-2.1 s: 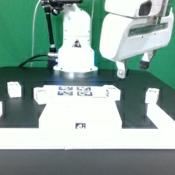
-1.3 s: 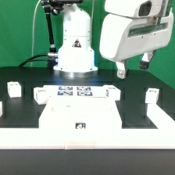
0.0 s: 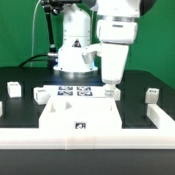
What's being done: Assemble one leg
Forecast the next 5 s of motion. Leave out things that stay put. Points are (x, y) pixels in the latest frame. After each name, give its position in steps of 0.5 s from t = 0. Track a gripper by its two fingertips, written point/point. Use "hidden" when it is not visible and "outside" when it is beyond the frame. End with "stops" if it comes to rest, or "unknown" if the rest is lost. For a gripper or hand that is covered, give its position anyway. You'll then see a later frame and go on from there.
white square tabletop: (81, 114) (81, 114) (81, 114) (81, 114) (81, 114) (81, 113) (84, 113) (100, 116) (114, 117) (121, 118) (121, 119)
gripper: (111, 96)/(112, 87) (100, 98)/(98, 91) (98, 100)/(96, 93) (89, 105)/(88, 97) (89, 105)/(89, 100) (89, 103)/(89, 102) (89, 103)/(89, 102) (99, 105)/(98, 104) (116, 106)/(116, 106) (122, 107)/(121, 106) (123, 110)/(119, 103)

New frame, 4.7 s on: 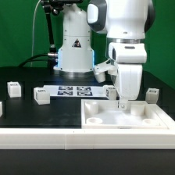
gripper: (122, 108)/(120, 105) (123, 111)/(119, 103) (125, 101)/(122, 94) (129, 90)/(128, 84) (124, 88)/(135, 84) (122, 89)/(143, 86) (124, 89)/(149, 88) (132, 90)/(156, 89) (131, 90)/(156, 90) (132, 88)/(157, 89) (137, 86)/(162, 87)

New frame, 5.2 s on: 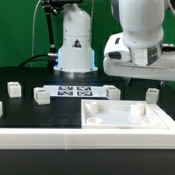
white table leg with tags: (152, 96) (152, 96) (152, 96) (152, 96) (151, 96) (150, 88) (149, 74) (150, 76) (150, 72) (153, 69) (158, 71)
gripper: (133, 86)/(158, 88) (132, 88)/(155, 91) (138, 88)/(162, 91) (140, 95)/(163, 98) (146, 95)/(157, 97) (146, 95)/(157, 97) (145, 74)/(156, 75) (148, 78)/(159, 79) (144, 65)/(156, 65) (148, 68)/(161, 68) (153, 64)/(165, 63)

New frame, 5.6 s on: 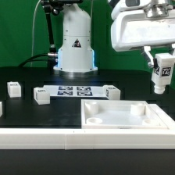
white table leg with tags: (163, 72) (159, 75) (156, 80) (156, 89) (156, 97) (155, 103) (154, 103) stops
gripper: (157, 66)/(169, 65) (150, 68)/(162, 68) (149, 76)/(161, 75) (149, 91)/(162, 90) (148, 97)/(161, 96) (146, 98)/(164, 97) (140, 98)/(169, 96) (141, 86)/(170, 85) (141, 87)/(171, 85) (136, 92)/(166, 87) (135, 94)/(165, 89)

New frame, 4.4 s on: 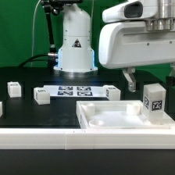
white table leg with tags: (154, 103) (154, 103) (154, 103) (155, 104) (156, 104) (156, 104) (157, 104) (155, 104) (156, 104) (158, 105) (158, 105)
gripper: (138, 91)/(168, 87) (134, 94)/(164, 89) (144, 93)/(162, 89) (146, 92)/(160, 90) (148, 91)/(164, 91) (151, 90)/(166, 92) (159, 90)/(171, 94) (151, 88)/outside (147, 93)/outside (144, 97)/outside (147, 97)/outside

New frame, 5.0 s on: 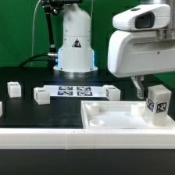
gripper: (147, 97)/outside (155, 96)/(169, 94) (152, 95)/(168, 95) (149, 95)/(166, 96) (152, 93)/(164, 96) (156, 93)/(165, 97) (146, 92)/outside (143, 95)/outside (141, 98)/outside (148, 98)/(166, 97) (149, 98)/(165, 98)

